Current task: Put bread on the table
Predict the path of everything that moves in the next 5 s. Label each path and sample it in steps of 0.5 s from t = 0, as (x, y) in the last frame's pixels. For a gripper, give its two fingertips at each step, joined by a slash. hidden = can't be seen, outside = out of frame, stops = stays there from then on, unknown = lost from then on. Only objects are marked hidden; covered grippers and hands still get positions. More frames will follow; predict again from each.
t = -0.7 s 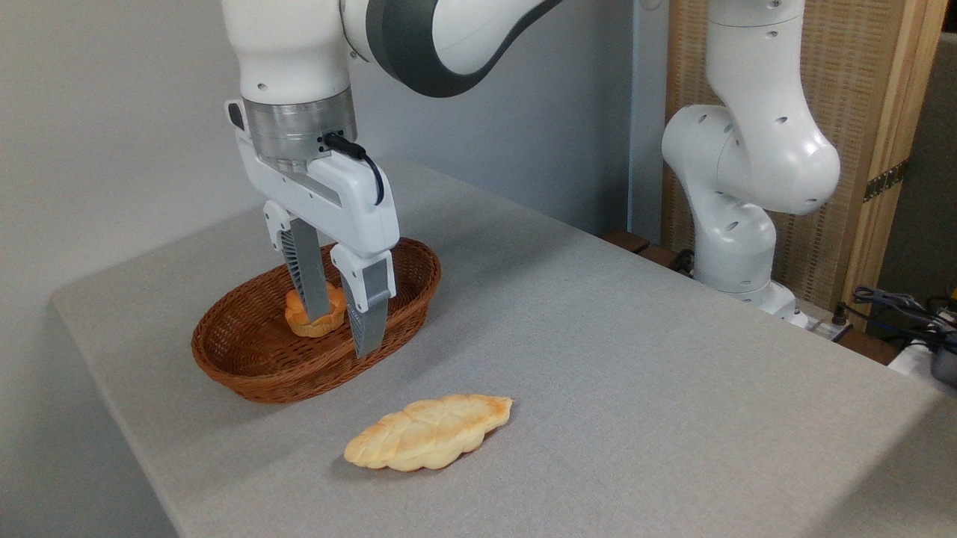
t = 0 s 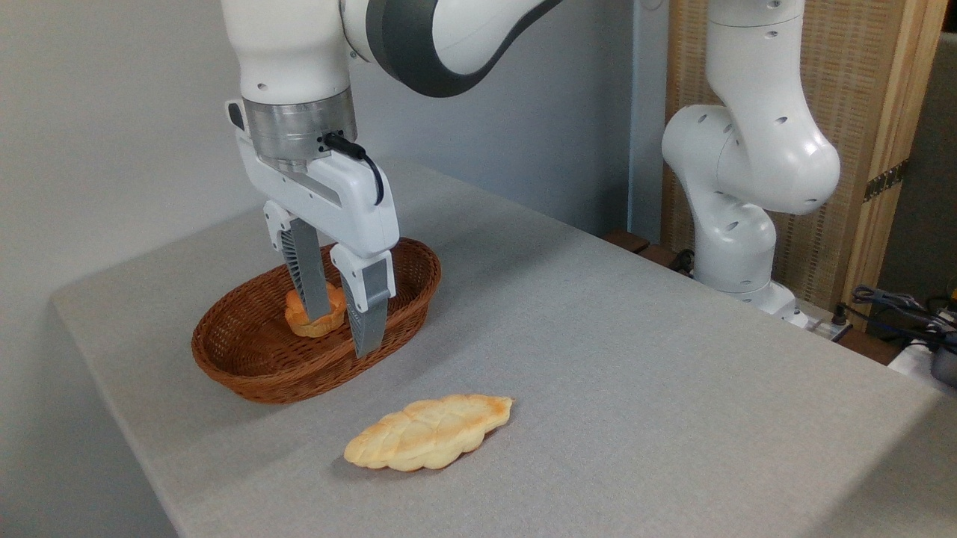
small round orange bread bun: (317, 309) (317, 309) (317, 309) (317, 309) (317, 309) (317, 309) (317, 309) (317, 311) (309, 302) (345, 304) (390, 312)
robot gripper: (366, 356)/(317, 318) (352, 339)/(307, 300) (341, 319)/(302, 281) (332, 299)/(301, 262) (324, 320)/(298, 283) (323, 333)/(298, 296) (323, 333)/(300, 299) (319, 327)/(304, 305) (310, 314)/(298, 294) (349, 314)/(330, 293) (395, 321)/(367, 297)

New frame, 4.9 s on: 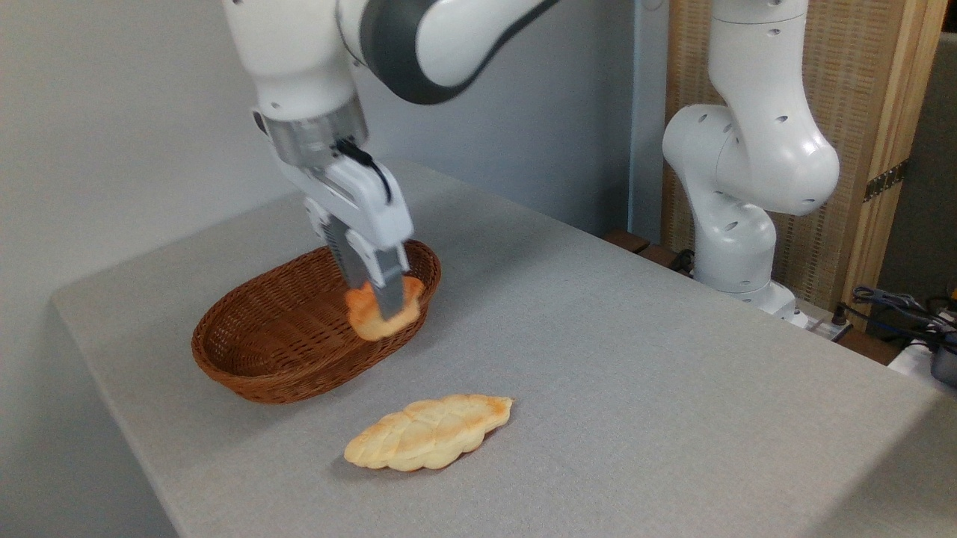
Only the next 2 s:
small round orange bread bun: (384, 308) (414, 329) (443, 351) (467, 368) (467, 368)
robot gripper: (390, 317)/(363, 294) (415, 336)/(383, 308) (439, 354)/(403, 322) (447, 367)/(407, 331) (386, 358)/(346, 322)

